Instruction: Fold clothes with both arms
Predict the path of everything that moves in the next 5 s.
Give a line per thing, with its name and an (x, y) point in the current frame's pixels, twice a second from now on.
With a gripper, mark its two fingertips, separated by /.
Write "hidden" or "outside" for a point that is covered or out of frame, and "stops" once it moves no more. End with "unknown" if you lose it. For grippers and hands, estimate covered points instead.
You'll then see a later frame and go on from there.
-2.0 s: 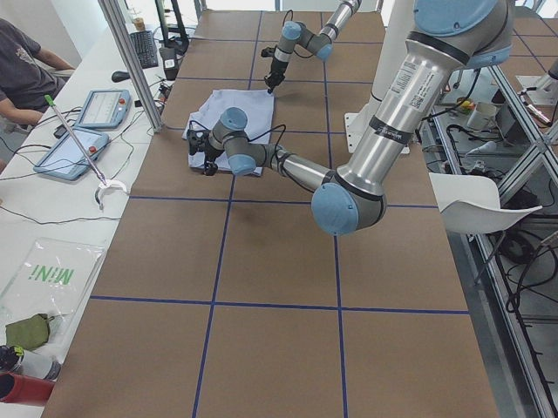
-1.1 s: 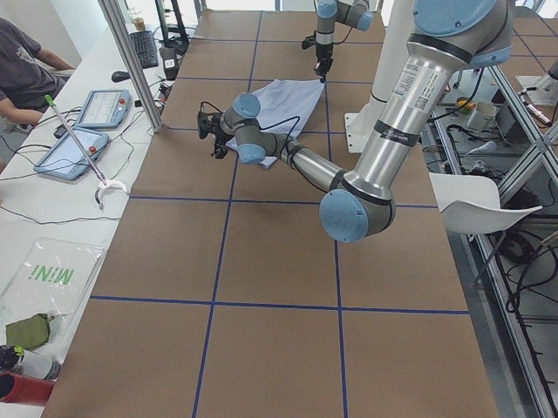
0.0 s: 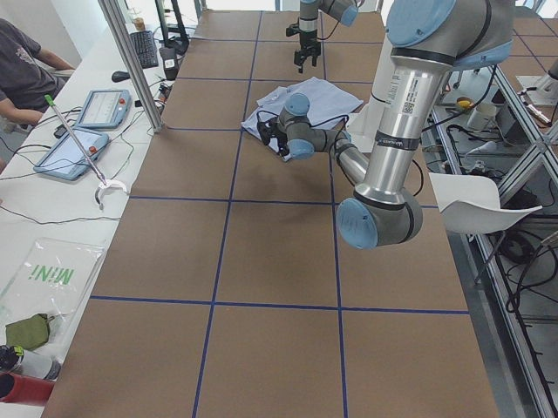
light blue shirt: (302, 115) (302, 115) (302, 115) (302, 115) (301, 115) (291, 120) (277, 126) (262, 132) stops
robot's left gripper: (278, 154)/(271, 135) (288, 158)/(282, 144) (289, 158)/(284, 146) (287, 160)/(283, 151) (285, 157)/(284, 157) (261, 154)/(261, 154) (209, 148)/(209, 148) (201, 144)/(199, 137) (216, 149)/(213, 134) stops
robot's right gripper: (302, 73)/(314, 67) (279, 71)/(291, 65) (275, 74)/(286, 67) (275, 75)/(286, 68) (275, 75)/(286, 69) (275, 76)/(286, 69) (276, 77)/(287, 71) (280, 83)/(290, 78) (297, 102)/(307, 97) (306, 112)/(317, 108) (308, 115)/(318, 111)

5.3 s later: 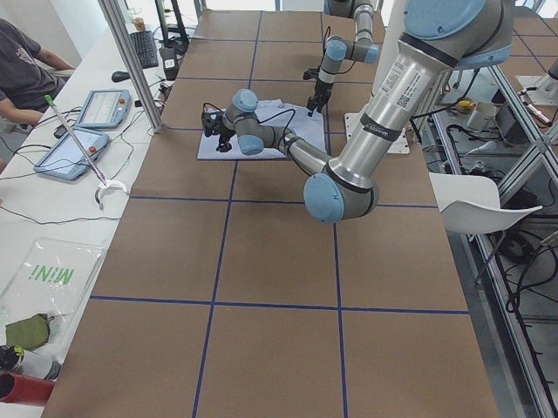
robot's left gripper: (218, 150)/(215, 136) (218, 150)/(215, 136) (218, 149)/(216, 135) (219, 149)/(216, 135) (219, 149)/(216, 135) (219, 149)/(216, 135) (219, 150)/(216, 135) (219, 150)/(216, 136) (219, 150)/(216, 136) (225, 149)/(221, 135) (280, 150)/(274, 136)
robot's right gripper: (310, 116)/(319, 112) (313, 115)/(315, 114) (314, 108)/(314, 108) (313, 106)/(313, 106) (310, 106)/(316, 103) (312, 108)/(323, 102) (313, 110)/(324, 104) (314, 111)/(323, 106) (317, 109)/(318, 109) (318, 107)/(318, 106) (322, 104)/(323, 104)

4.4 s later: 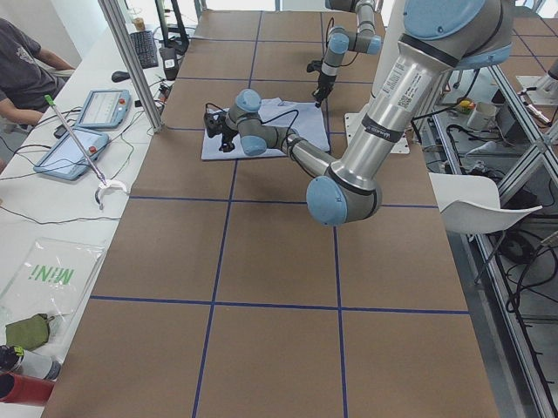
light blue shirt: (264, 131) (265, 130) (266, 129) (267, 129) (267, 129) (267, 129) (267, 128) (265, 126) (261, 124) (252, 126) (248, 128)
robot's left gripper: (222, 150)/(218, 135) (272, 150)/(266, 136) (323, 153)/(315, 140) (333, 156)/(325, 145) (332, 153)/(326, 145) (331, 153)/(329, 149) (330, 145)/(330, 145) (330, 116)/(330, 116) (302, 101)/(302, 101) (267, 105)/(267, 105) (243, 112)/(243, 112)
robot's right gripper: (318, 107)/(318, 107) (322, 104)/(322, 104) (324, 105)/(324, 105) (324, 105)/(324, 105) (324, 104)/(324, 104) (324, 104)/(324, 104) (324, 103)/(324, 103) (323, 87)/(323, 87) (297, 70)/(297, 70) (268, 71)/(268, 71) (250, 78)/(250, 78)

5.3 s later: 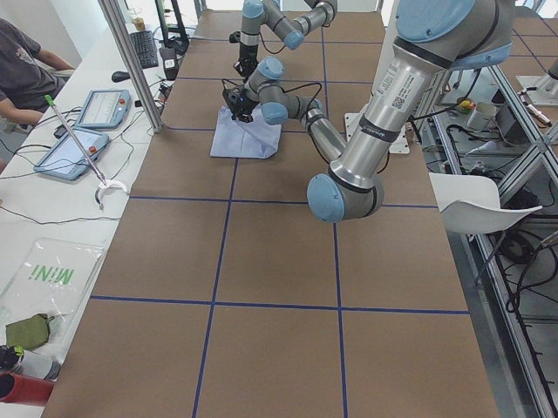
robot's left gripper: (234, 119)/(234, 119) (219, 132)/(218, 131) (203, 140)/(198, 128) (202, 144)/(200, 132) (199, 167)/(204, 154) (199, 208)/(208, 194) (220, 247)/(231, 229) (241, 259)/(256, 233) (237, 286)/(250, 258) (234, 293)/(247, 263) (238, 290)/(250, 260)
robot's right gripper: (246, 84)/(246, 84) (236, 94)/(236, 94) (213, 92)/(225, 88) (208, 72)/(222, 67) (219, 37)/(229, 31) (246, 12)/(250, 5) (267, 6)/outside (273, 7)/(275, 1) (285, 10)/(286, 3) (289, 12)/(290, 5) (289, 13)/(290, 6)

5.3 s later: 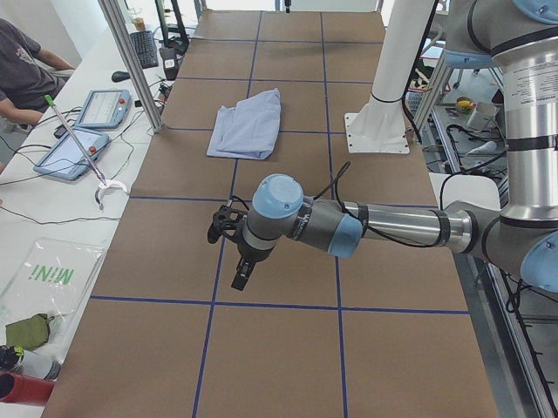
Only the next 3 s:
robot's left gripper: (237, 284)/(250, 255) (236, 276)/(249, 247) stops

